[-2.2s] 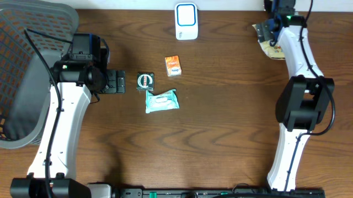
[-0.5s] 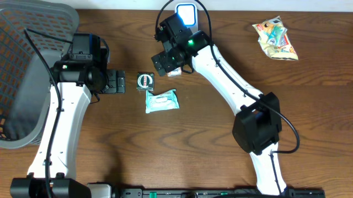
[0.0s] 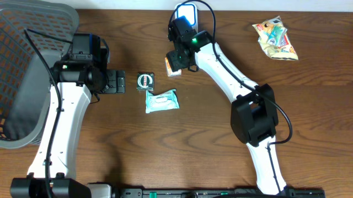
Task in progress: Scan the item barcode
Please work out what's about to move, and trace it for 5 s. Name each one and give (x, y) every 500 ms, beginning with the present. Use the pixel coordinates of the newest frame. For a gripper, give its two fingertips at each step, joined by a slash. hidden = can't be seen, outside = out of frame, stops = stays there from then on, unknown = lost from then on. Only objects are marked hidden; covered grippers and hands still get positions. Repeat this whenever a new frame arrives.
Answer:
small orange tissue pack: (173, 66) (173, 66) (173, 66) (173, 66) (173, 66) hidden hidden hidden hidden hidden (201, 79)
robot's right gripper: (172, 64)/(186, 59) (182, 57)/(202, 52) (182, 55)/(198, 51) (175, 55)/(188, 52) (173, 66)/(180, 64) (162, 67)/(166, 65) (172, 72)/(177, 70) (191, 62)/(196, 61) (181, 52)/(183, 51) (189, 61)/(196, 60) (200, 66)/(208, 64)

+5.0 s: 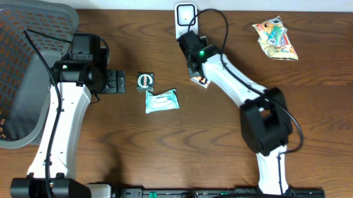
small orange tissue pack: (201, 79) (203, 80) (210, 81) (216, 81) stops
robot's right gripper: (200, 66)/(208, 64) (189, 65)/(189, 65) (202, 83)/(202, 83) (213, 63)/(215, 63) (242, 62)/(245, 62) (246, 78)/(246, 78) (229, 83)/(229, 83) (227, 84)/(227, 84) (227, 81)/(227, 81) (233, 82)/(233, 82) (225, 88)/(226, 88)

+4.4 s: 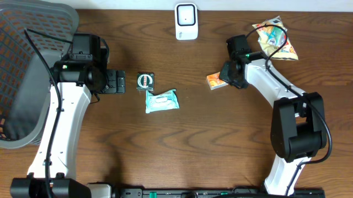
small orange tissue pack: (217, 80) (216, 79) (215, 78) (214, 76) (212, 74) (212, 74) (206, 75) stops
robot's right gripper: (230, 79)/(230, 79) (229, 87)/(229, 87) (224, 86)/(225, 86) (217, 68)/(220, 69) (216, 69)/(219, 70) (221, 67)/(227, 68) (211, 68)/(215, 69) (210, 63)/(219, 64) (202, 67)/(223, 67) (200, 71)/(217, 67) (199, 66)/(216, 60)

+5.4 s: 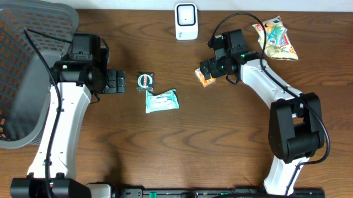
small orange tissue pack: (205, 76) (205, 76) (205, 76) (205, 75) (201, 72) (198, 69) (197, 64) (196, 59) (196, 55) (195, 55) (192, 57)
robot's right gripper: (201, 69)/(222, 62) (203, 68)/(224, 61) (200, 74)/(215, 70) (202, 74)/(206, 73) (201, 76)/(201, 76) (199, 67)/(199, 67) (196, 60)/(196, 60) (195, 56)/(195, 56) (195, 53)/(195, 53) (195, 53)/(195, 53) (191, 54)/(191, 54)

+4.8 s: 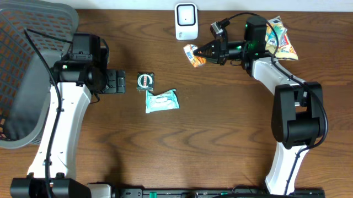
small orange tissue pack: (195, 56) (188, 59) (181, 62) (187, 69) hidden hidden hidden (188, 13) (189, 12) hidden hidden
robot's right gripper: (194, 53)/(194, 53) (190, 54)/(190, 54) (174, 59)/(174, 59) (190, 65)/(190, 65) (195, 41)/(195, 41) (190, 3)/(190, 3) (184, 6)/(184, 6) (185, 13)/(185, 13) (194, 7)/(194, 7) (243, 6)/(243, 6) (291, 15)/(291, 15)

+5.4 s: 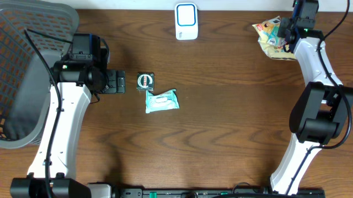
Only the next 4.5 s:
small orange tissue pack: hidden (286, 41) (297, 40) (304, 37) stops
robot's right gripper: (294, 25)/(294, 25) (287, 30)/(296, 32) (270, 28)/(280, 29) (209, 22)/(223, 20) (161, 51)/(174, 45) (155, 84)/(168, 74) (156, 95)/(167, 80) (162, 109)/(172, 93) (167, 110)/(175, 98) (157, 91)/(166, 78)

